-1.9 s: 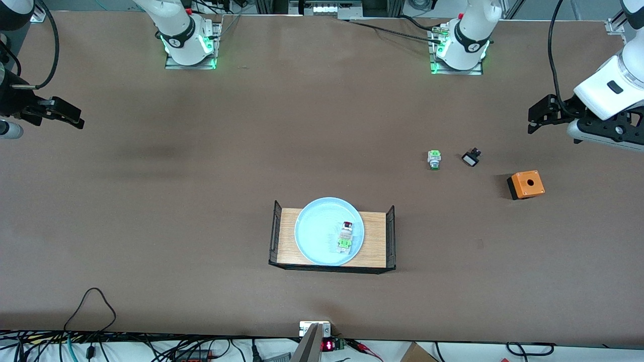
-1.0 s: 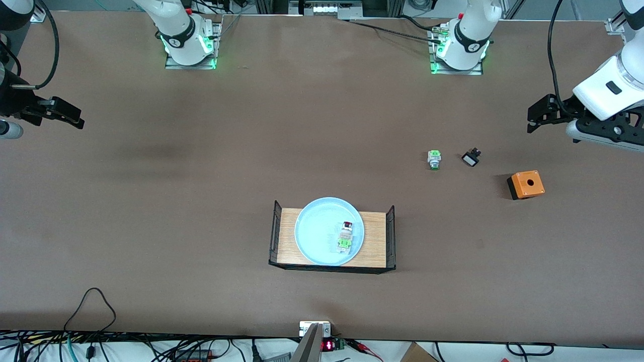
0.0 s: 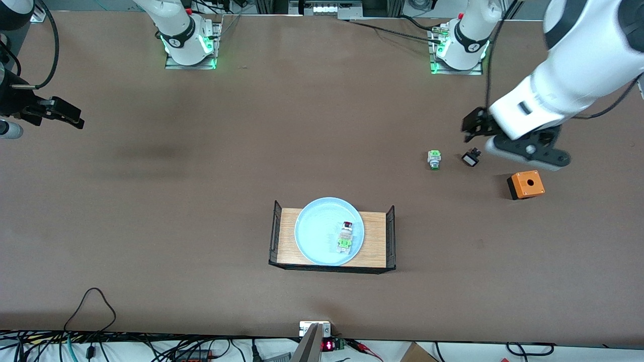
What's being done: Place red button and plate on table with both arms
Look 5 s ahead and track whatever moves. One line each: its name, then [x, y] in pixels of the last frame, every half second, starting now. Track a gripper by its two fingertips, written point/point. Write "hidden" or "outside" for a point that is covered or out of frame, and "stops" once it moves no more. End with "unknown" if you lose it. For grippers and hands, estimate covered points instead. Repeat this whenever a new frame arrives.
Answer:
red button with white-green body: [345, 237] [345, 237] [345, 237] [345, 237] [345, 237] [345, 237] [345, 237] [344, 237] [355, 229] [378, 212] [401, 195]
robot's left gripper: [466, 139]/[506, 150] [391, 163]/[429, 168] [348, 185]/[384, 192] [331, 210]/[364, 213] [324, 214]/[357, 214] [328, 232]/[361, 233] [327, 233]/[358, 234] [329, 235]/[355, 237] [336, 240]/[350, 240] [346, 223]/[361, 223] [381, 182]/[397, 181]

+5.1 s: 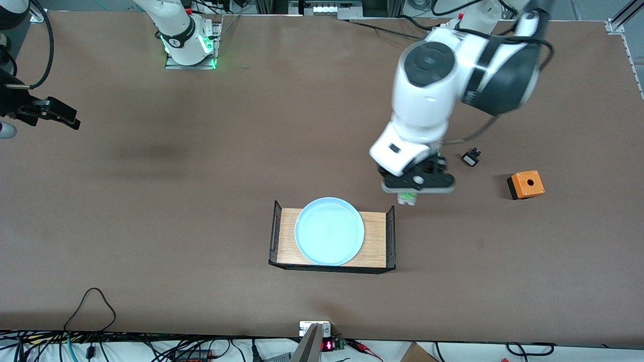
red button with white-green body: [408, 190] hidden hidden hidden hidden hidden [475, 198] stops
robot's left gripper: [399, 186]/[415, 186] [456, 199]/[472, 203] [480, 199]/[494, 204] [482, 198]/[495, 202] [469, 197]/[482, 202] [462, 193]/[488, 203] [472, 184]/[501, 192] [491, 160]/[524, 165] [548, 148]/[587, 149] [538, 128]/[576, 132] [539, 130]/[578, 134]
robot's right gripper: [37, 123]/[76, 126] [36, 124]/[75, 127] [76, 127]/[111, 130] [166, 117]/[197, 131] [233, 135]/[261, 150] [261, 156]/[284, 175] [281, 171]/[299, 193] [298, 182]/[314, 203] [297, 187]/[312, 208] stops

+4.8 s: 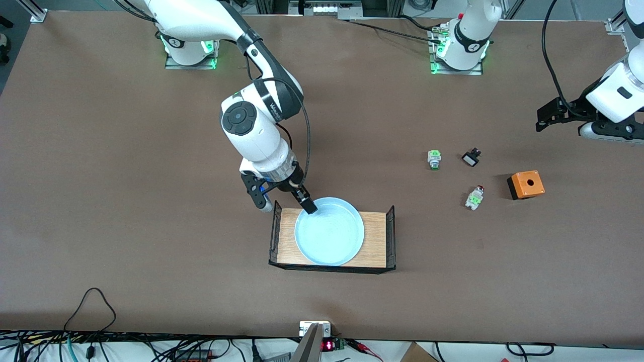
light blue plate: [329, 231] [329, 231] [328, 231] [328, 230] [327, 229] [328, 230] [328, 230] [329, 229] [332, 228] [336, 215] [318, 194]
robot's right gripper: [299, 189]/[313, 210] [301, 190]/[313, 210] [303, 194]/[312, 207] [306, 198]/[310, 205] [309, 202]/[310, 203] [310, 201]/[311, 203] [310, 201]/[312, 203] [311, 202]/[311, 202] [312, 201]/[312, 202] [317, 190]/[317, 191] [294, 164]/[294, 165]

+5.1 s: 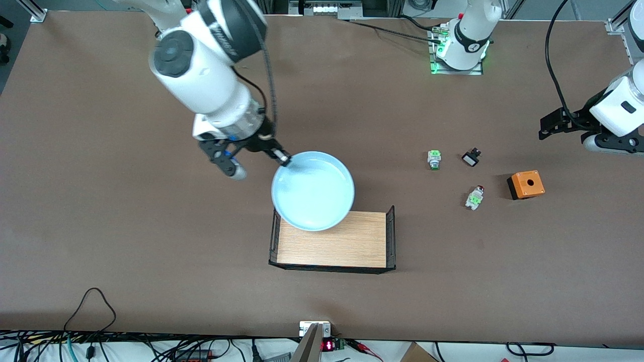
light blue plate: [313, 191] [239, 192] [202, 185] [182, 175] [169, 169] [167, 164] [168, 158] stops
robot's right gripper: [284, 163]/[285, 163] [207, 171]/[208, 172] [168, 173]/[169, 173] [144, 167]/[144, 167] [136, 166]/[136, 166] [135, 164]/[136, 164] [140, 157]/[140, 157] [133, 157]/[145, 156] [121, 160]/[146, 159] [125, 166]/[153, 165] [84, 149]/[121, 150]

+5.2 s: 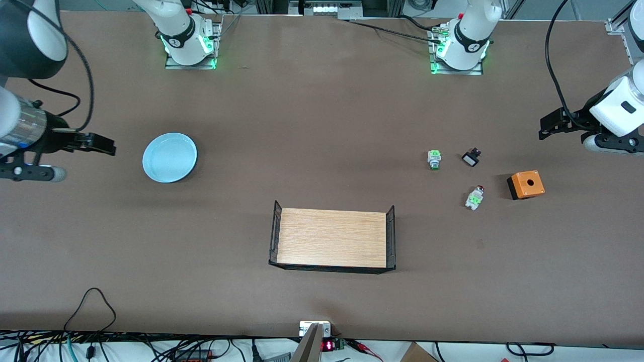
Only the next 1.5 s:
robot's right gripper: [73, 148]/[110, 152] [47, 148]/[85, 154] [48, 140]/[86, 145] [43, 140]/[82, 143]

